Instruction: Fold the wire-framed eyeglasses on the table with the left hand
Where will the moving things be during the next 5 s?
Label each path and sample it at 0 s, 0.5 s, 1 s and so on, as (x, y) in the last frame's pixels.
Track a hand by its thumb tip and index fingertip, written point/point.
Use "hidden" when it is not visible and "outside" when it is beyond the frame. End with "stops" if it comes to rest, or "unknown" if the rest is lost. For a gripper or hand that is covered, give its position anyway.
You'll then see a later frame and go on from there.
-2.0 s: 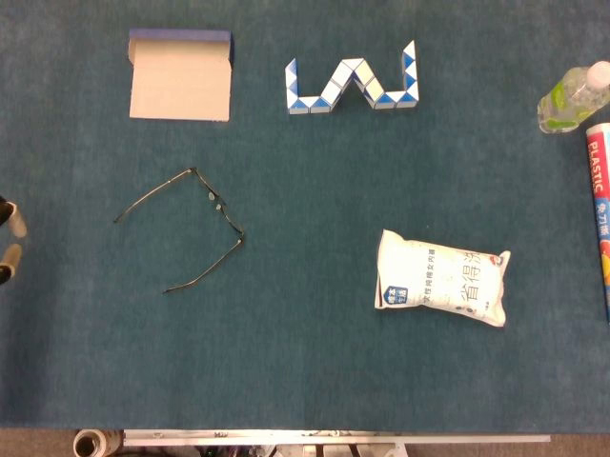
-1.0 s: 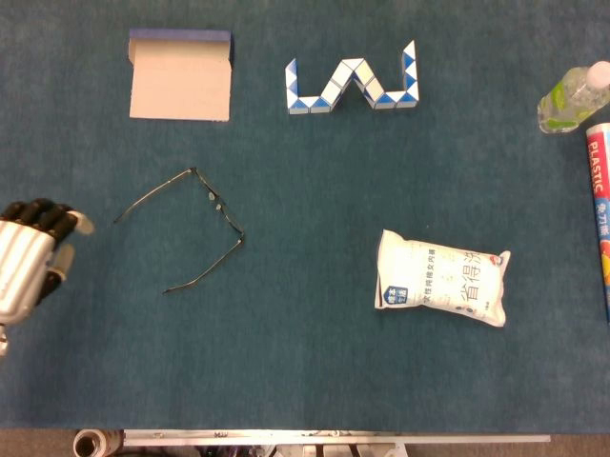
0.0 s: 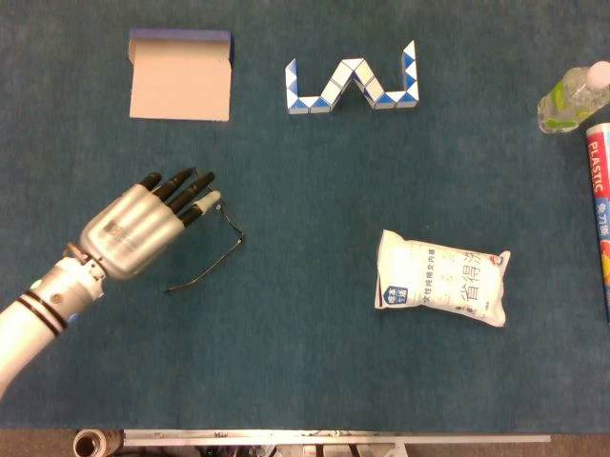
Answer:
wire-framed eyeglasses: (191, 223) (191, 223) (191, 223) (191, 223) (191, 223) (178, 227) (164, 237) (154, 249) (148, 258) stops
five-fingered robot hand: (173, 221)/(219, 195) (198, 211)/(230, 191) (223, 202)/(254, 183) (215, 192)/(244, 175) (189, 193)/(211, 178) (173, 195)/(192, 184) (148, 207)/(165, 195) (131, 220)/(149, 207) (117, 230)/(134, 217) (116, 232)/(136, 216) (97, 246)/(112, 230)

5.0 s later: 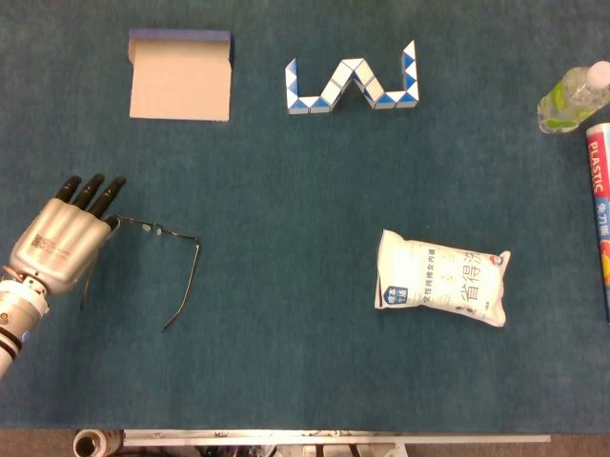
wire-framed eyeglasses: (148, 258) (148, 258) (148, 258) (148, 258) (147, 257) (147, 253) (155, 235) (173, 195) (165, 204) stops
five-fingered robot hand: (97, 246)/(112, 230) (108, 246)/(125, 241) (112, 238)/(130, 233) (115, 239)/(132, 237) (121, 235)/(138, 232) (130, 227)/(144, 225) (145, 223)/(158, 221) (160, 221)/(175, 219) (161, 224)/(180, 215) (142, 214)/(178, 172) (113, 217)/(141, 142)

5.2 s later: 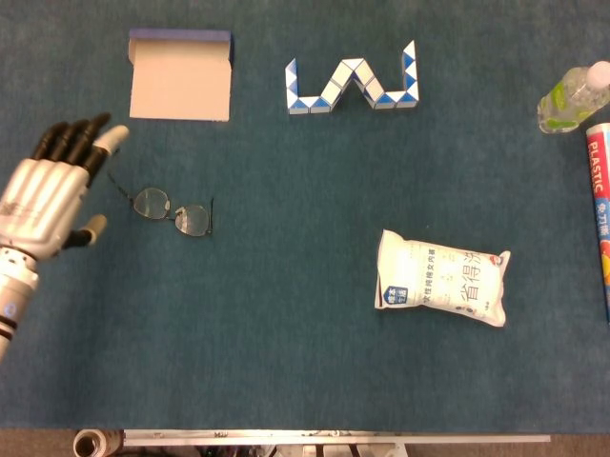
wire-framed eyeglasses: (166, 204) (166, 204) (166, 204) (166, 204) (166, 204) (166, 204) (166, 204) (166, 204) (171, 207) (183, 213) (188, 215)
five-fingered robot hand: (102, 218)/(126, 129) (40, 167)/(62, 109) (17, 172)/(47, 129) (15, 186)/(43, 135) (22, 175)/(28, 94) (39, 155)/(40, 65) (55, 152)/(54, 64) (84, 162)/(83, 74) (110, 176)/(112, 88) (125, 188)/(131, 100) (122, 175)/(125, 84)

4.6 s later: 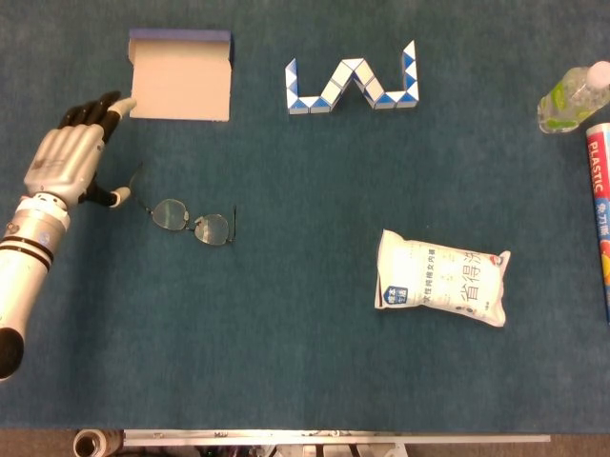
wire-framed eyeglasses: (186, 214) (189, 216) (193, 219) (202, 225) (218, 237) (231, 246) (235, 248) (237, 251) (240, 257) stops
five-fingered robot hand: (128, 190)/(134, 102) (121, 171)/(122, 80) (137, 170)/(140, 80) (155, 179)/(162, 89) (170, 197)/(181, 107) (174, 206)/(187, 115) (170, 201)/(182, 109) (189, 216)/(203, 124) (213, 236)/(231, 145) (227, 245)/(246, 157) (231, 247)/(250, 160)

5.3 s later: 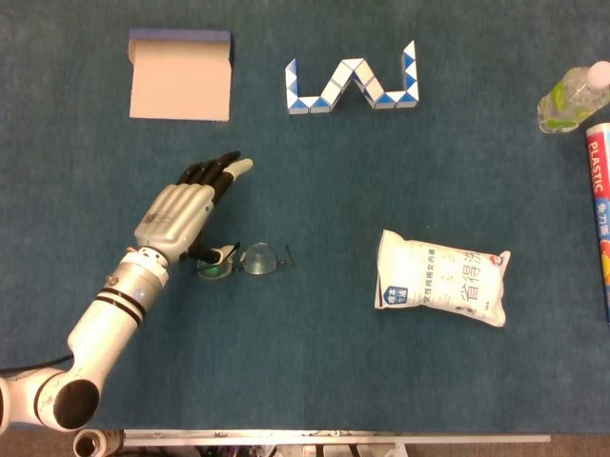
five-fingered robot hand: (234, 248)/(252, 162) (221, 231)/(237, 143) (209, 223)/(228, 141) (210, 226)/(237, 155) (223, 234)/(254, 168) (230, 236)/(263, 170) (229, 235)/(260, 170) (224, 230)/(255, 166) (230, 237)/(260, 172) (231, 241)/(260, 180) (229, 244)/(256, 183)

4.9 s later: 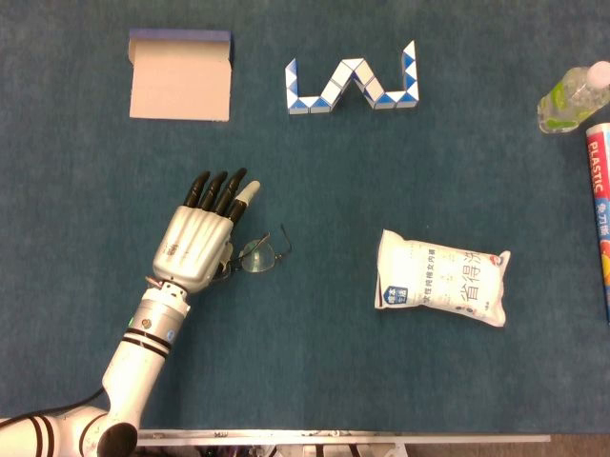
wire-framed eyeglasses: (239, 259) (235, 261) (230, 261) stops
five-fingered robot hand: (230, 244)/(257, 183) (224, 245)/(249, 185) (217, 248)/(242, 188) (230, 233)/(256, 165) (251, 223)/(282, 150) (279, 229)/(315, 155) (289, 227)/(327, 153) (271, 226)/(308, 151) (246, 228)/(278, 155) (232, 228)/(259, 155) (222, 234)/(247, 163)

